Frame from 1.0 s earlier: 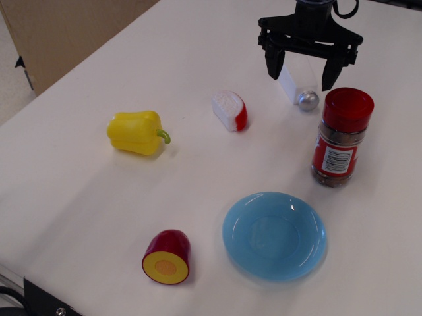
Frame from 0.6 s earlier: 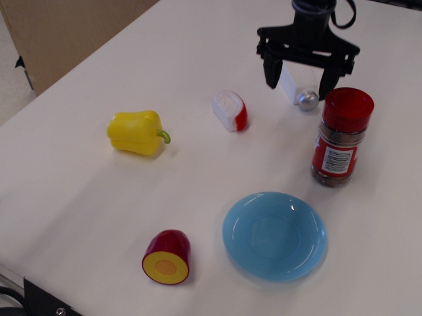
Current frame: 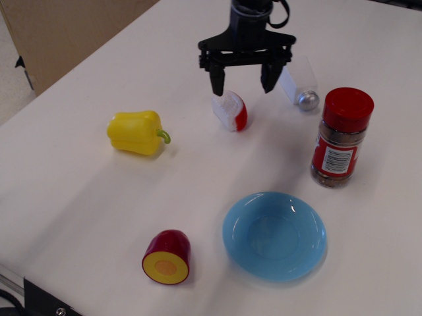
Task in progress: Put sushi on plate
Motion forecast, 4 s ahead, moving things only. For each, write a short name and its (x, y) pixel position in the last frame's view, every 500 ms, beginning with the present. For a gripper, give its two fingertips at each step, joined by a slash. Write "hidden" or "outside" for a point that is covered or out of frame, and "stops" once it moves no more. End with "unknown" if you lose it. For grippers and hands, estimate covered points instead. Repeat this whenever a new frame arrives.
white and red sushi: (229, 111) (229, 111) (229, 111) (226, 116) (245, 128) (240, 170) (256, 219) (262, 230) (264, 235)
black robot gripper: (218, 96)/(267, 93) (208, 106)/(254, 97) (206, 119)/(251, 111) (208, 124)/(244, 120) (226, 137)/(264, 136) (218, 178)/(261, 179) (232, 225)/(280, 231) (230, 222)/(285, 231) (220, 203)/(285, 214)

